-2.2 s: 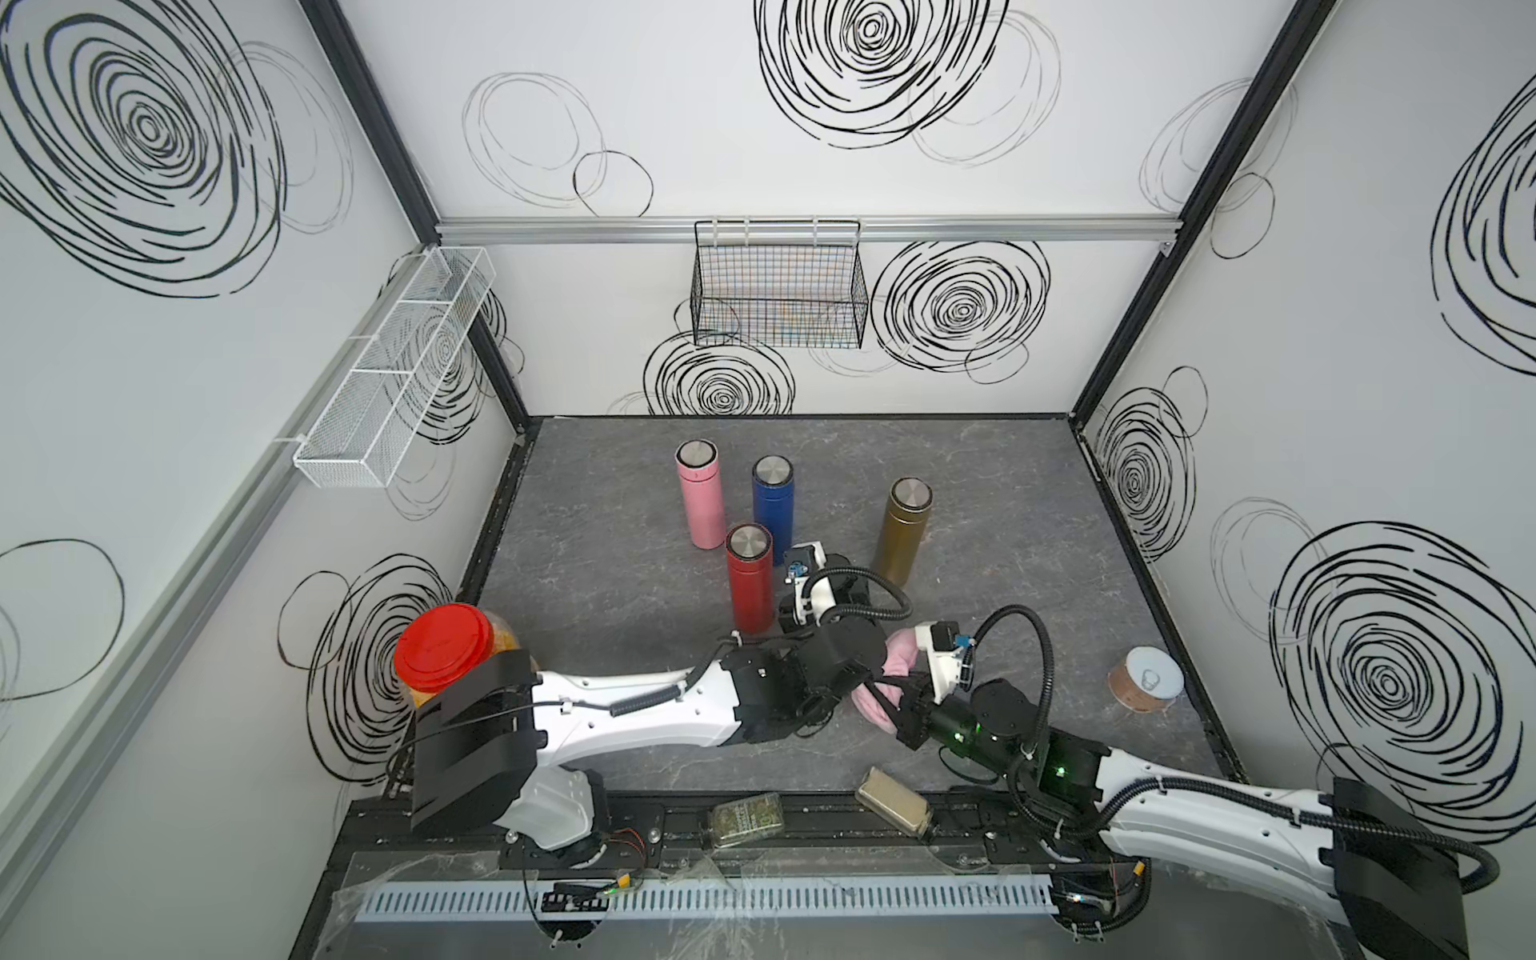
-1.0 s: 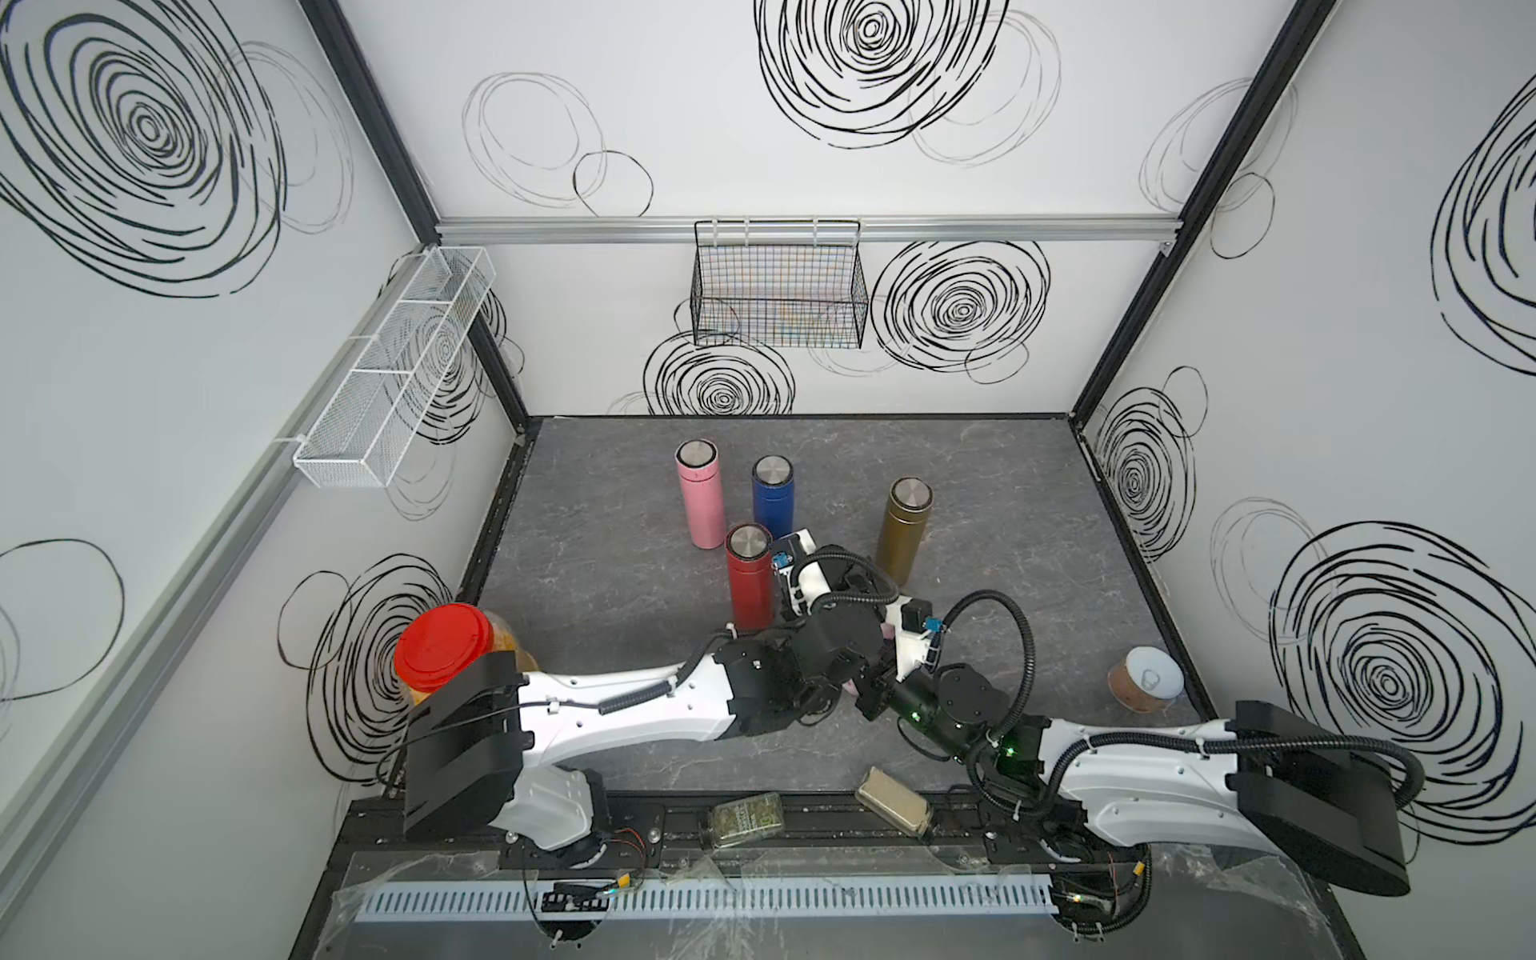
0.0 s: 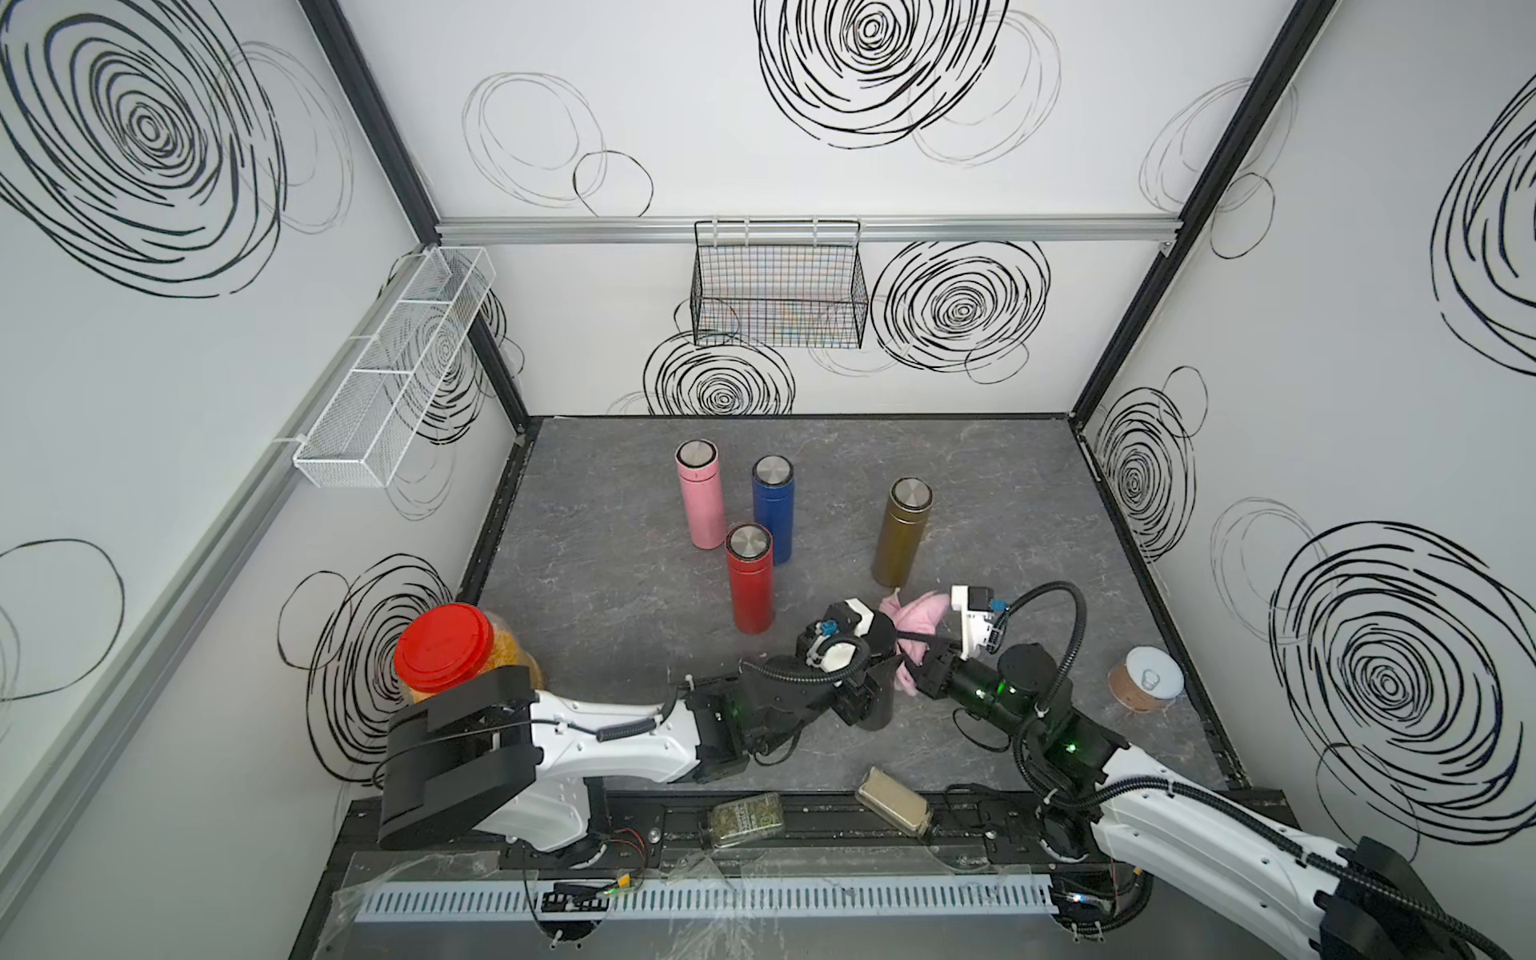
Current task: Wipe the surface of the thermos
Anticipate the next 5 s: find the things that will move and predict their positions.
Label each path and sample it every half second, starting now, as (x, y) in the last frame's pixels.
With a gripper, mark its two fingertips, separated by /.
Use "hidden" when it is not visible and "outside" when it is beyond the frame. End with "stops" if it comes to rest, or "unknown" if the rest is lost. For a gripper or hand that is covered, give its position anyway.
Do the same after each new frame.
black thermos: (874, 677) (876, 679) (878, 682) (871, 679) (863, 676) (862, 673) (862, 671) (863, 666) (856, 635) (847, 609) (849, 606)
pink cloth: (914, 638) (922, 654) (930, 666) (905, 622) (877, 585) (874, 601) (894, 605) (915, 602) (939, 650) (928, 662) (921, 660)
robot's left gripper: (867, 625)/(903, 658) (878, 634)/(913, 672) (874, 630)/(913, 664) (873, 629)/(912, 663) (861, 622)/(903, 652) (863, 621)/(904, 652) (864, 619)/(904, 649) (850, 612)/(890, 641) (834, 583)/(879, 599) (789, 559)/(828, 556) (780, 554)/(810, 546)
robot's right gripper: (888, 637)/(890, 637) (892, 636)/(894, 636) (902, 666)/(904, 666) (916, 605)/(919, 604) (845, 605)/(847, 603) (880, 645)/(882, 644) (855, 591)/(858, 590) (916, 600)/(919, 600) (933, 657)/(937, 657) (906, 656)/(908, 656) (899, 656)/(899, 656)

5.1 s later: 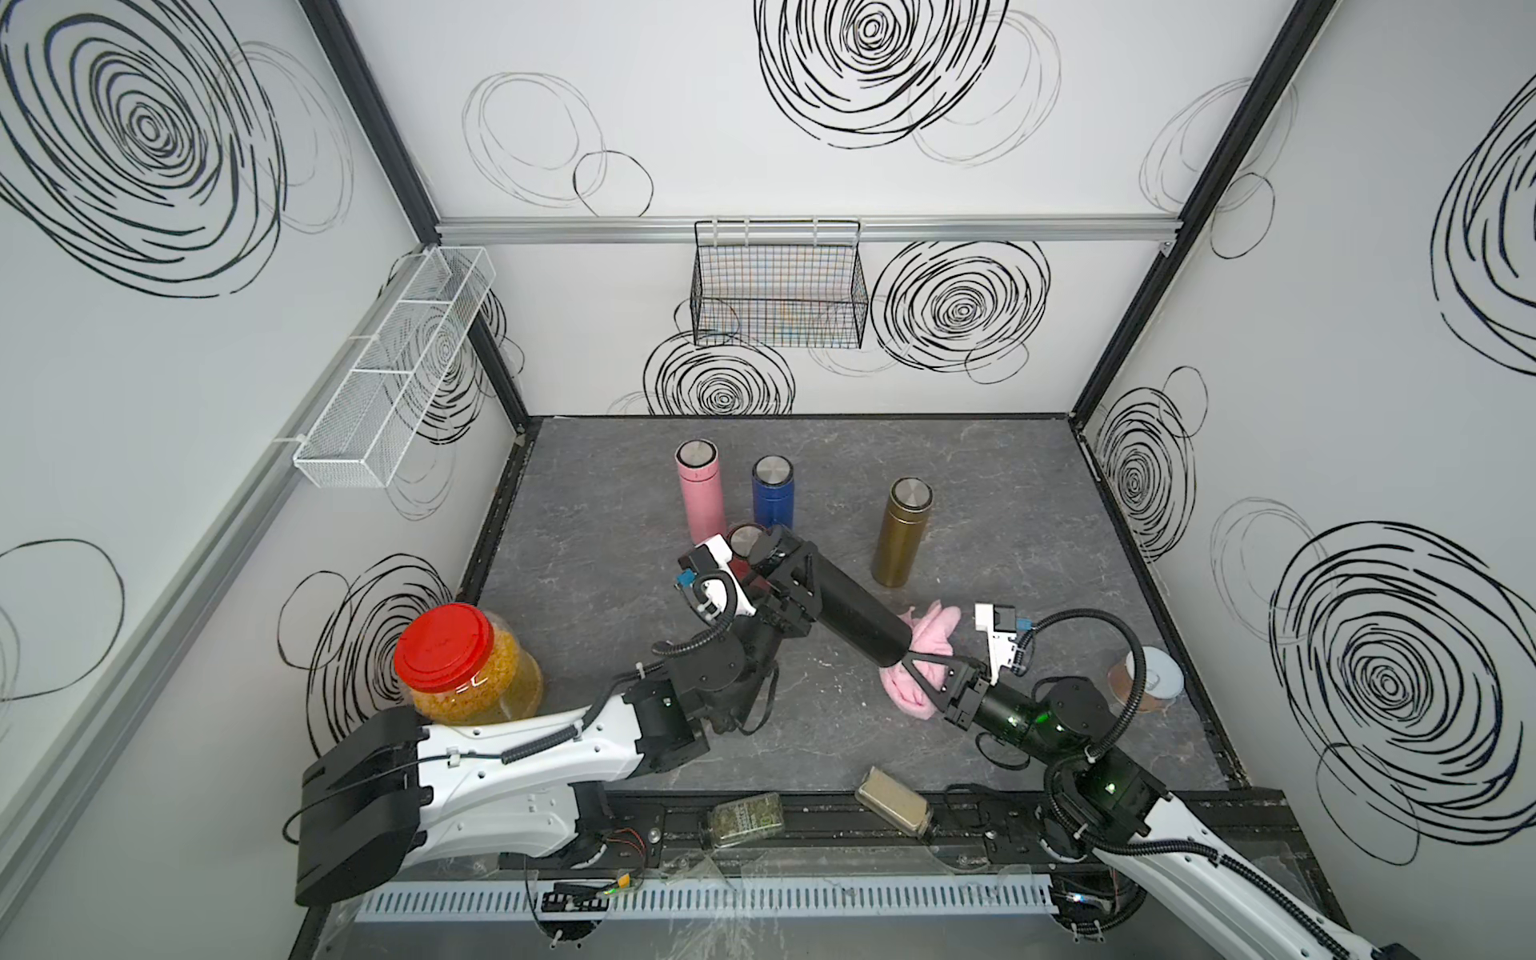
black thermos: (850, 605) (854, 601) (859, 598) (849, 604) (851, 578) (871, 572) (855, 569) (862, 565) (846, 521) (845, 492) (845, 490)
pink cloth: (919, 660) (918, 655) (917, 651) (896, 686) (857, 658) (906, 647) (877, 617) (923, 637) (953, 639) stops
robot's left gripper: (784, 555)/(814, 547) (796, 552)/(828, 546) (799, 548)/(830, 543) (789, 551)/(824, 546) (820, 539)/(859, 534) (820, 540)/(860, 537) (826, 542)/(867, 540) (820, 525)/(866, 525) (811, 475)/(858, 475) (832, 455)/(875, 457) (839, 453)/(878, 456)
robot's right gripper: (900, 657)/(901, 657) (868, 685)/(870, 683) (901, 646)/(903, 645) (876, 690)/(878, 688) (833, 652)/(836, 649) (903, 648)/(906, 647) (860, 611)/(864, 609) (921, 642)/(925, 641) (943, 646)/(947, 646) stops

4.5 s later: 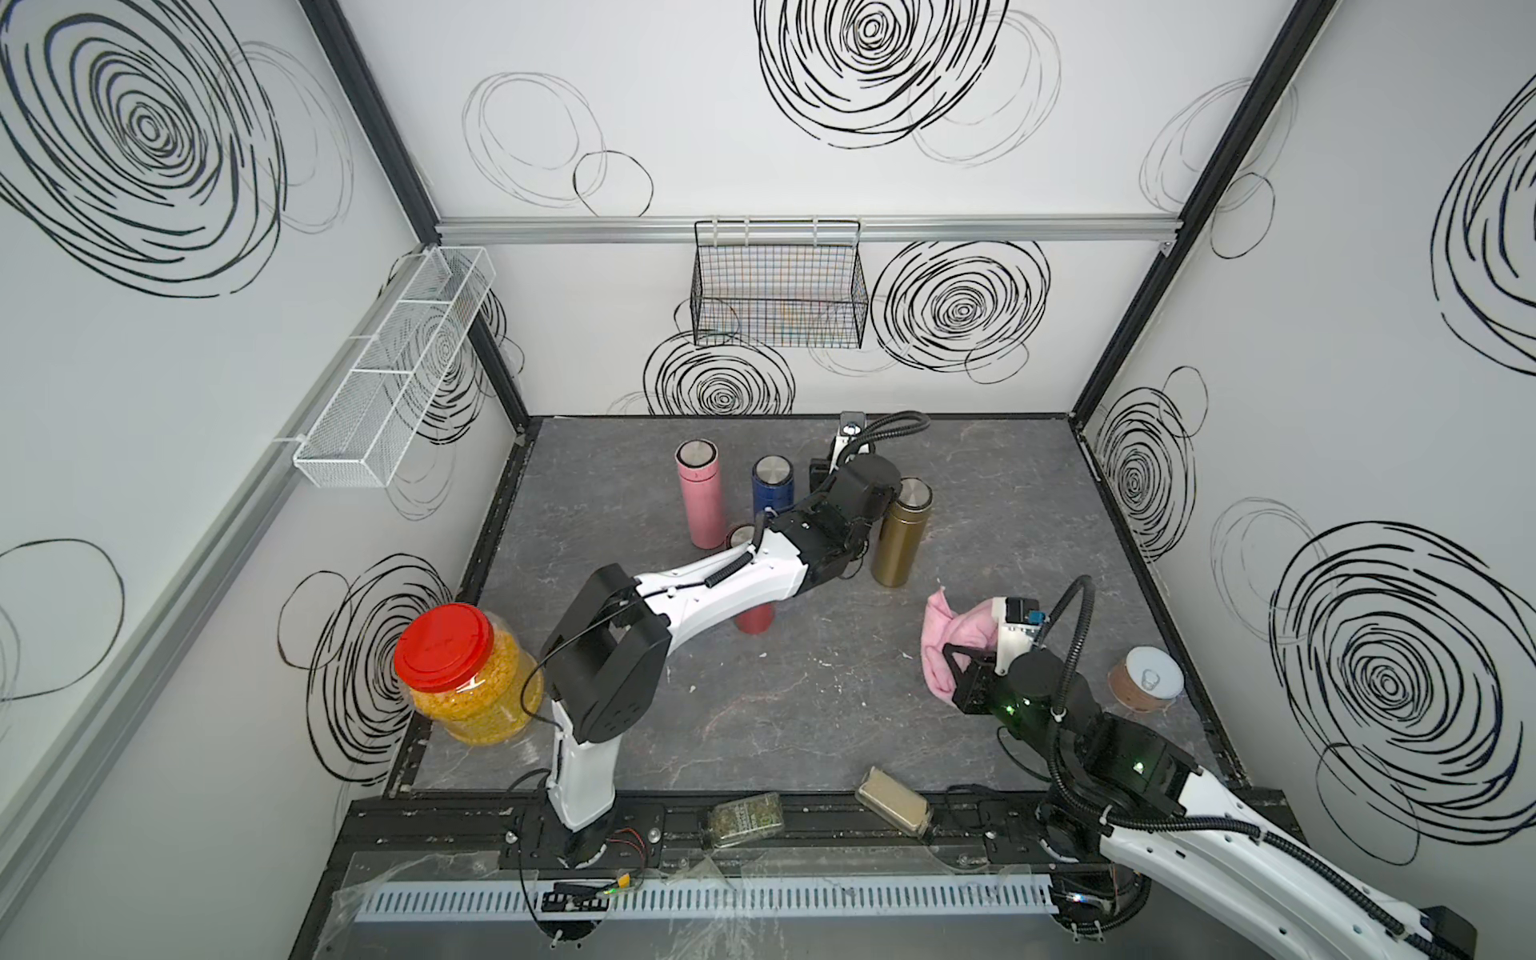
robot's left gripper: (832, 455)/(875, 457) (839, 453)/(878, 456) (832, 458)/(871, 461) (825, 454)/(864, 455) (816, 454)/(869, 456) (817, 437)/(879, 437) (875, 452)/(945, 464) (893, 470)/(959, 485) (899, 489)/(960, 504) (894, 489)/(947, 501) (897, 490)/(938, 499)

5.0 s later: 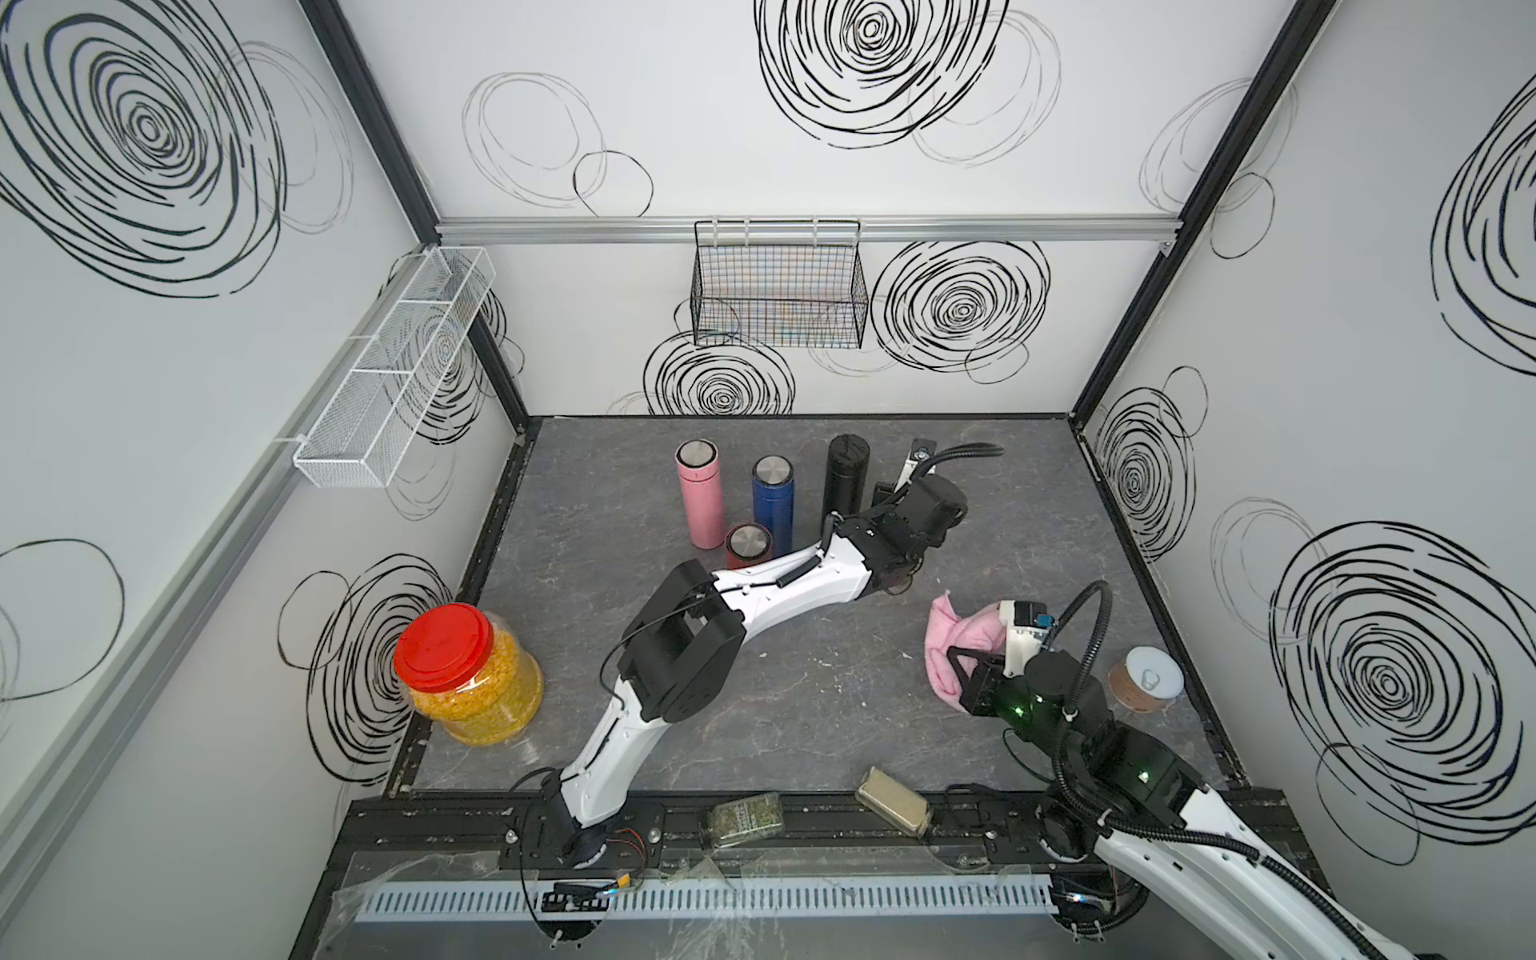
gold thermos: (902, 540) hidden (864, 622) hidden hidden hidden (858, 626) (862, 634) (865, 641) stops
pink cloth: (962, 650) (911, 660) (892, 655) (885, 632) (871, 637) (871, 632) (907, 622) (907, 610) (899, 608) (879, 609) (884, 600)
robot's left gripper: (897, 490)/(938, 499) (859, 537)/(902, 549) (846, 563)/(889, 569) (842, 569)/(886, 576) (836, 563)/(879, 566) (832, 559)/(875, 558) (830, 577)/(873, 584) (845, 589)/(888, 606) (872, 600)/(907, 635) (885, 605)/(912, 647) (888, 614)/(914, 657)
robot's right gripper: (952, 651)/(955, 651) (909, 662)/(912, 662) (879, 638)/(882, 637) (888, 640)/(891, 639) (875, 665)/(879, 664) (849, 635)/(852, 634) (901, 607)/(904, 607) (890, 665)/(893, 666) (879, 620)/(881, 620) (859, 583)/(861, 584) (874, 623)/(876, 623)

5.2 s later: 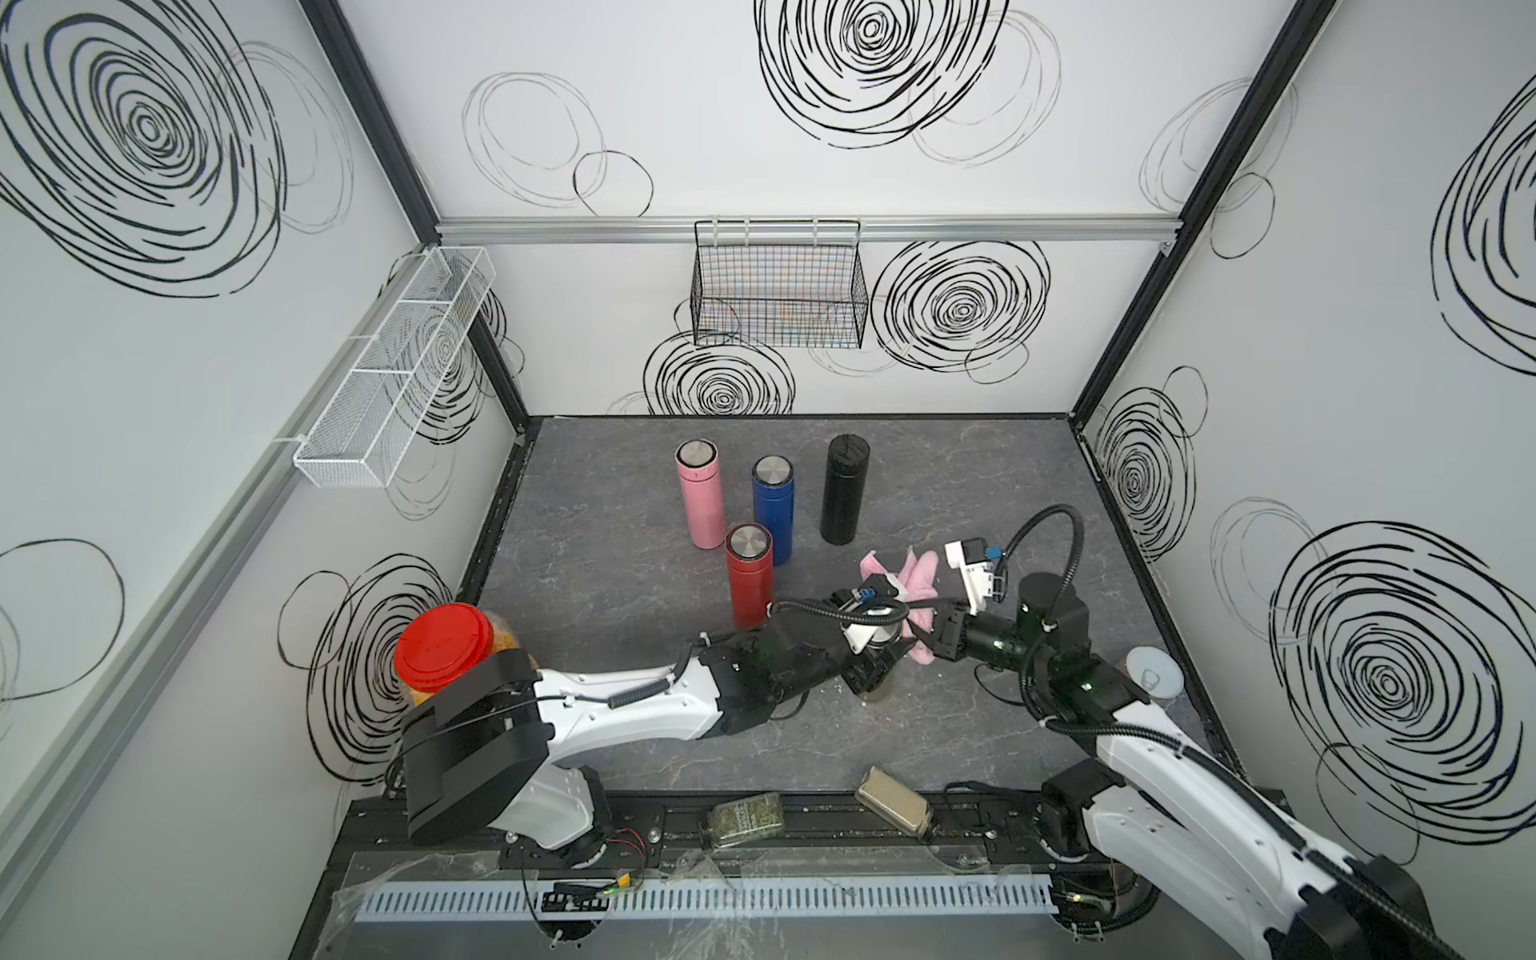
pink cloth: (902, 602) (895, 679) (888, 677) (893, 668) (913, 652) (923, 632) (914, 648) (908, 664) (903, 624) (893, 608) (901, 635)
robot's left gripper: (882, 601)/(913, 638) (854, 580)/(898, 593) (842, 574)/(887, 576) (840, 577)/(884, 572) (841, 575)/(885, 572) (844, 583)/(889, 592) (842, 584)/(886, 596) (845, 586)/(887, 606) (865, 594)/(899, 628) (884, 612)/(910, 654) (885, 603)/(913, 643)
robot's right gripper: (892, 611)/(894, 611) (872, 676)/(875, 674) (875, 667)/(879, 666) (858, 642)/(861, 641) (899, 635)/(902, 634) (906, 648)/(908, 649) (892, 663)/(896, 664) (883, 634)/(886, 634) (892, 625)/(894, 625) (878, 636)/(880, 637) (876, 603)/(878, 603)

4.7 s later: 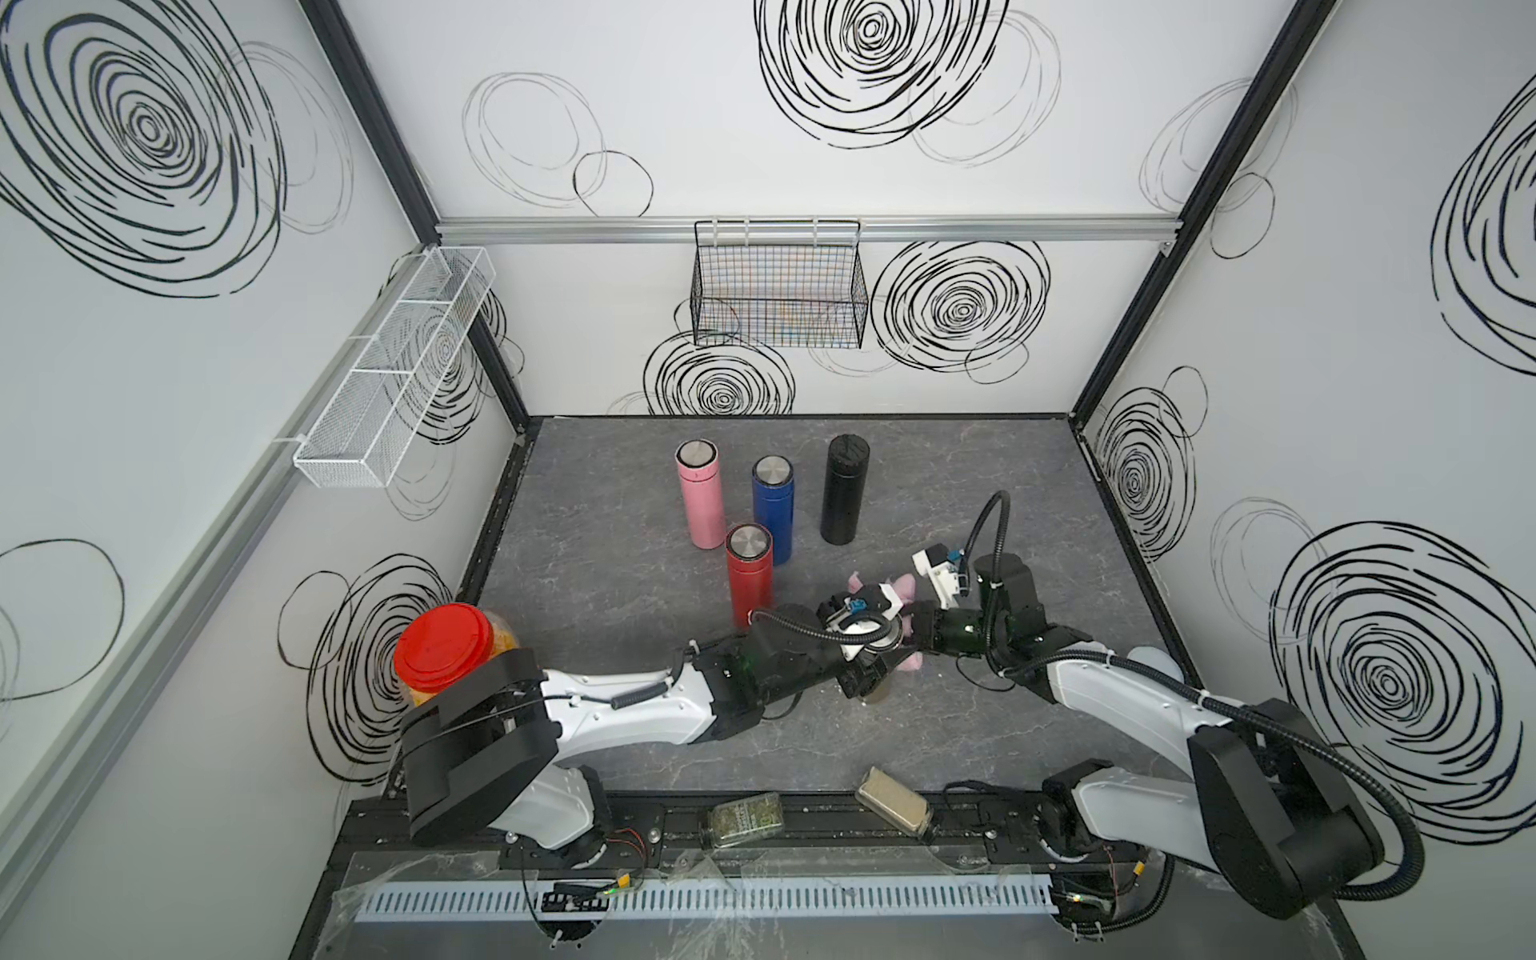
pink cloth: (888, 617) (910, 647) (908, 671) (890, 665) (914, 662) (881, 660) (895, 658) (924, 655) (922, 627) (928, 592) (931, 571)
robot's left gripper: (889, 608)/(915, 650) (878, 599)/(911, 634) (853, 575)/(898, 580) (847, 575)/(891, 570) (837, 569)/(880, 561) (835, 568)/(877, 559) (838, 567)/(881, 569) (887, 586)/(918, 620) (891, 589)/(918, 627) stops
robot's right gripper: (877, 624)/(879, 625) (890, 656)/(892, 656) (880, 659)/(882, 657) (856, 648)/(859, 646) (900, 664)/(903, 664) (852, 640)/(856, 640) (904, 628)/(908, 628) (904, 651)/(906, 652) (887, 605)/(888, 606) (893, 614)/(894, 615) (906, 581)/(907, 580)

